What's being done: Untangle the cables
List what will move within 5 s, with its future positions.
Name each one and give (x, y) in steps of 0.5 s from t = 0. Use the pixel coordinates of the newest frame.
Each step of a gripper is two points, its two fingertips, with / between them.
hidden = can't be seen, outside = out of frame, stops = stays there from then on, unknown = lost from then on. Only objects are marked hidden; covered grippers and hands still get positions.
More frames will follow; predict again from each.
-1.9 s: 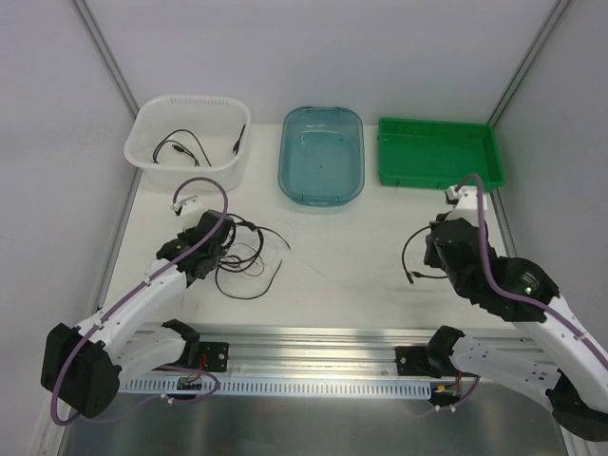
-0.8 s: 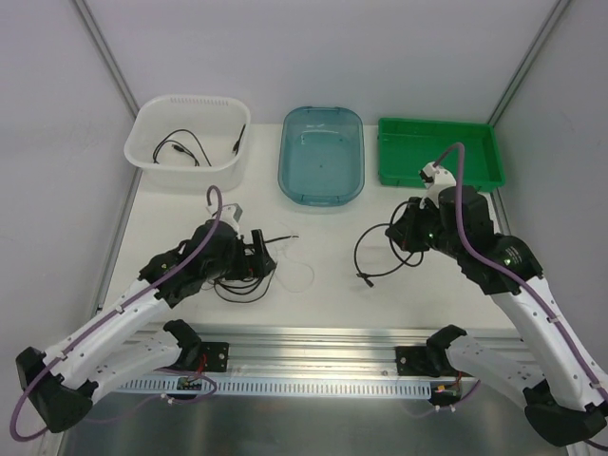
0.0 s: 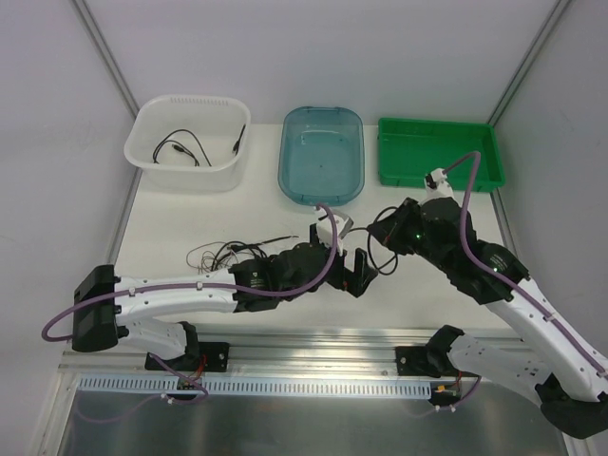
short black USB cable: (376, 244) (371, 241) (361, 235) (286, 180) (210, 126) (198, 148) stops
thick coiled black cable: (239, 267) (239, 267) (239, 267) (239, 267) (239, 267) (239, 267) (240, 269) (243, 272) (278, 276) (304, 276) (303, 279)
flat black cable: (250, 269) (250, 269) (250, 269) (250, 269) (250, 269) (250, 269) (251, 270) (253, 272) (285, 282) (308, 286) (305, 286)
long thin brown wire: (221, 264) (221, 264) (221, 264) (221, 264) (221, 264) (221, 264) (223, 266) (227, 269) (263, 274) (284, 277) (283, 281)
short thin brown wire: (231, 269) (231, 269) (231, 269) (231, 269) (231, 269) (231, 269) (232, 270) (235, 272) (270, 276) (289, 279) (286, 284)
thin white wire: (293, 273) (293, 273) (293, 273) (293, 273) (293, 273) (293, 273) (293, 273) (293, 273) (309, 273) stops
thin white wire: (280, 249) (280, 249) (280, 249) (280, 249) (280, 249) (280, 249) (280, 249) (281, 249) (300, 253) (313, 257) (309, 259)
robot's left gripper: (347, 252)/(377, 270) (371, 251)/(373, 252) (361, 238)/(362, 239) (280, 136)/(282, 136) (184, 74)/(185, 73) (171, 121)/(198, 107) (204, 198)/(235, 187) (232, 282)/(256, 278) (303, 283)/(303, 283) (296, 275)/(297, 275) (293, 281)/(293, 281)
robot's right gripper: (371, 227)/(371, 227) (369, 226)/(370, 226) (389, 224)/(418, 231) (416, 246)/(450, 246) (403, 258)/(438, 257) (397, 263)/(431, 261) (371, 274)/(403, 268) (347, 294)/(377, 285) (343, 288)/(374, 283) (333, 284)/(351, 283) (319, 279)/(330, 278)

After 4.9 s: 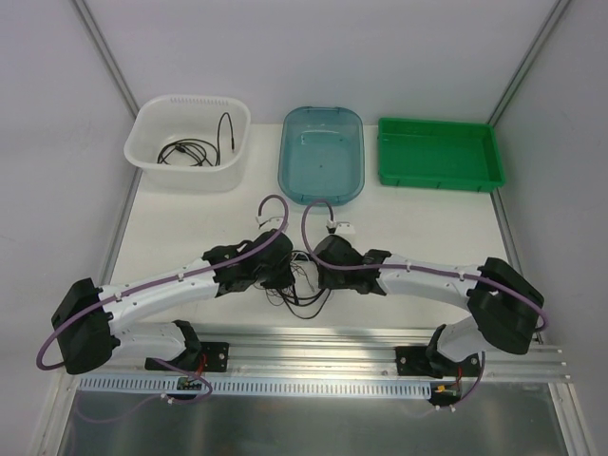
thick coiled black cable: (302, 278) (306, 283) (352, 242) (368, 253) (338, 276) (320, 289) (310, 272) (291, 246) (277, 233) (247, 226) (257, 229)
flat black cable: (306, 286) (303, 288) (283, 259) (268, 278) (267, 283) stops
long thin brown wire: (283, 280) (282, 286) (299, 259) (299, 278) (287, 289) (284, 295) (285, 295) (281, 285) (279, 277) (273, 278) (274, 279)
short thin brown wire: (287, 282) (280, 290) (271, 269) (259, 275) stops
thin white wire: (313, 273) (313, 274) (318, 264) (309, 270) (309, 278) (309, 284) (314, 287) (319, 288) (323, 288) stops
thin white wire: (310, 258) (308, 260) (295, 253) (286, 246) (284, 240) (285, 241) stops
robot's left gripper: (293, 280)/(294, 280) (287, 279)/(288, 279) (248, 271)/(248, 271) (236, 280)/(243, 278) (263, 263)/(288, 266) (303, 259)/(323, 274) (303, 252)/(305, 253) (280, 231)/(283, 231) (264, 223)/(266, 223) (228, 218)/(231, 217) (242, 221)/(244, 220)
robot's right gripper: (320, 279)/(332, 279) (328, 279)/(329, 279) (384, 236)/(384, 236) (404, 244)/(404, 244) (365, 266)/(365, 266) (343, 266)/(343, 266) (346, 265)/(363, 254) (313, 285)/(332, 271) (299, 284)/(304, 280) (350, 268)/(352, 267) (296, 291)/(315, 274)

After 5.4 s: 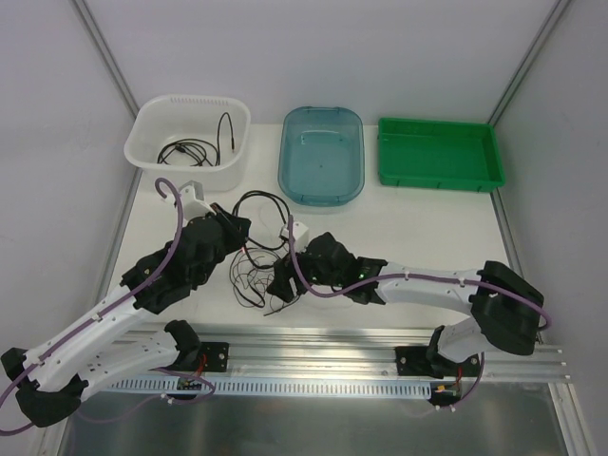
thick coiled black cable: (261, 228) (235, 218) (244, 228) (240, 207) (215, 147) (188, 154) stops
long thin brown wire: (272, 279) (287, 273) (293, 274) (298, 276) (303, 276) (303, 276) (303, 276) (303, 276) (303, 276) (304, 277) (303, 272)
thin white wire: (323, 288) (328, 293) (332, 291) (336, 290) (338, 290) (338, 290) (338, 290) (338, 290) (338, 290) (345, 290) (400, 218)
robot's left gripper: (245, 221)/(247, 220) (217, 212)/(220, 211) (205, 216)/(207, 215) (236, 216)/(239, 216) (192, 130)/(195, 129) (161, 133)/(186, 111) (204, 199)/(236, 190) (240, 272)/(272, 273) (243, 280)/(274, 282) (251, 284)/(261, 284) (253, 281)/(258, 281)
robot's right gripper: (267, 289)/(282, 274) (311, 280)/(311, 280) (349, 273)/(357, 268) (345, 285)/(374, 267) (367, 282)/(397, 266) (368, 285)/(399, 270) (360, 282)/(390, 269) (350, 284)/(372, 281) (355, 288)/(377, 289) (372, 289)/(372, 289) (438, 197)/(438, 197)

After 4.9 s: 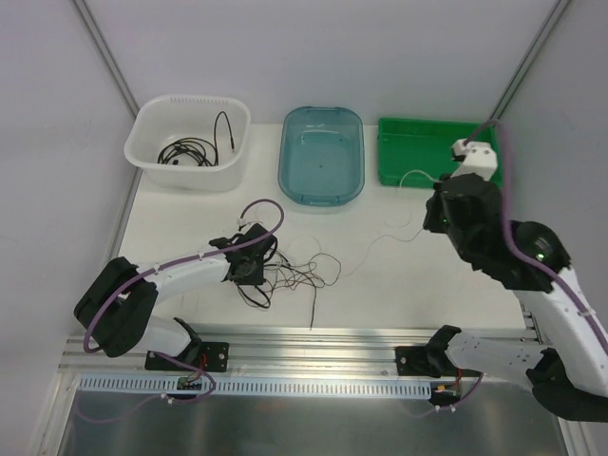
flat black cable: (274, 283) (274, 283) (274, 283) (274, 283) (274, 283) (274, 283) (274, 283) (274, 283) (274, 283) (274, 282) (289, 273)
long thin brown wire: (302, 272) (306, 277) (306, 278) (305, 278) (304, 277) (304, 277) (304, 277) (304, 277) (305, 277) (312, 271) (359, 231)
short thin brown wire: (263, 276) (263, 276) (263, 276) (263, 276) (263, 276) (263, 276) (263, 276) (263, 276) (263, 276) (265, 275) (281, 269)
thin white wire: (394, 223) (439, 179) (420, 154) (367, 140) (318, 138) (312, 154) (313, 159) stops
robot's left gripper: (253, 281)/(258, 281) (252, 281)/(257, 281) (247, 277)/(268, 277) (234, 216)/(266, 213) (217, 242)/(249, 240) (212, 239)/(245, 237) (213, 241)/(245, 239) (214, 243)/(246, 242) (218, 254)/(249, 253) (217, 264)/(248, 265) (216, 263)/(248, 264)
robot's right gripper: (431, 202)/(431, 202) (486, 163)/(486, 163) (499, 127)/(499, 127) (391, 116)/(391, 116) (349, 99)/(355, 99) (329, 151)/(355, 147) (315, 228)/(337, 217) (330, 277)/(347, 270) (346, 284)/(359, 284) (366, 262)/(366, 262) (424, 186)/(424, 186)

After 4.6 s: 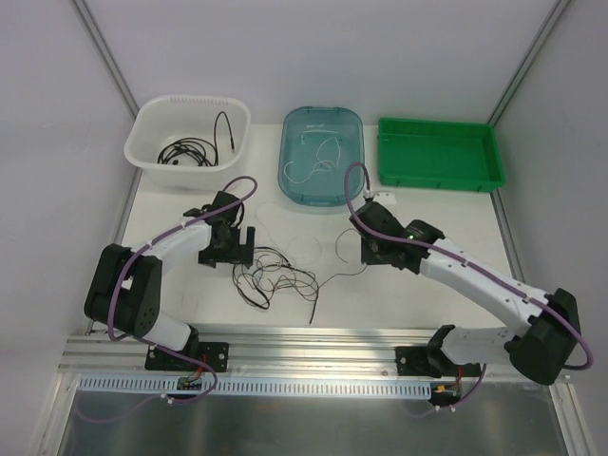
flat black cable: (275, 282) (292, 271) (311, 280) (318, 281) stops
long thin brown wire: (314, 269) (370, 221) (398, 240) (389, 284) (398, 292) stops
short thin brown wire: (265, 275) (285, 268) (294, 270) (294, 270) (294, 270) (294, 270) (294, 270) (301, 267) (315, 252) stops
thin white wire: (289, 241) (296, 240) (302, 240) (302, 240) (302, 240) (302, 240) (302, 240) (315, 225) (345, 186) (380, 152) (382, 119)
robot's left gripper: (217, 265)/(248, 265) (216, 263)/(247, 264) (216, 263)/(248, 264) (226, 258)/(258, 262) (227, 255)/(259, 259) stops
robot's right gripper: (369, 253)/(369, 253) (437, 178)/(437, 178) (439, 170)/(439, 170) (419, 274)/(428, 276) (363, 239)/(385, 241) (322, 239)/(335, 242) (317, 244)/(326, 246) (334, 238)/(334, 238) (364, 157)/(364, 157) (402, 130)/(402, 130) (440, 56)/(440, 56)

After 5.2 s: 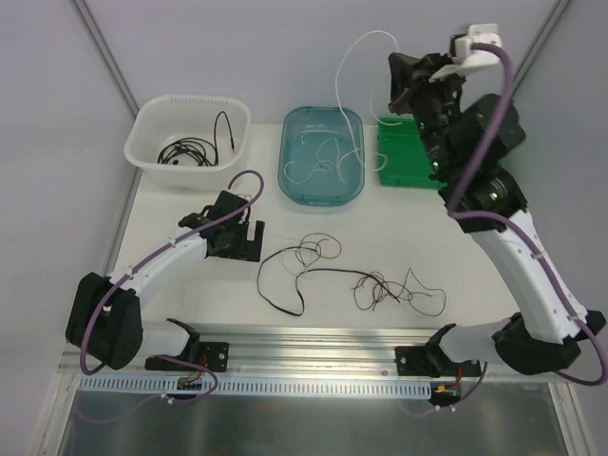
thin white wire: (368, 103) (321, 139) (324, 148) (326, 156) stops
robot's left gripper: (225, 253)/(257, 257) (224, 254)/(256, 258) (224, 255)/(256, 259) (223, 253)/(255, 257) (203, 243)/(237, 243) (202, 243)/(236, 242) (203, 244)/(238, 243) (206, 245)/(240, 244) (210, 247)/(244, 247) stops
robot's right gripper: (395, 53)/(395, 53) (336, 105)/(336, 105) (322, 150)/(342, 149) (299, 205)/(317, 195) (288, 254)/(301, 241) (289, 255)/(295, 248) (297, 252)/(297, 252) (316, 235)/(316, 235) (338, 264)/(347, 260) (312, 253)/(332, 242) (302, 240)/(312, 231)

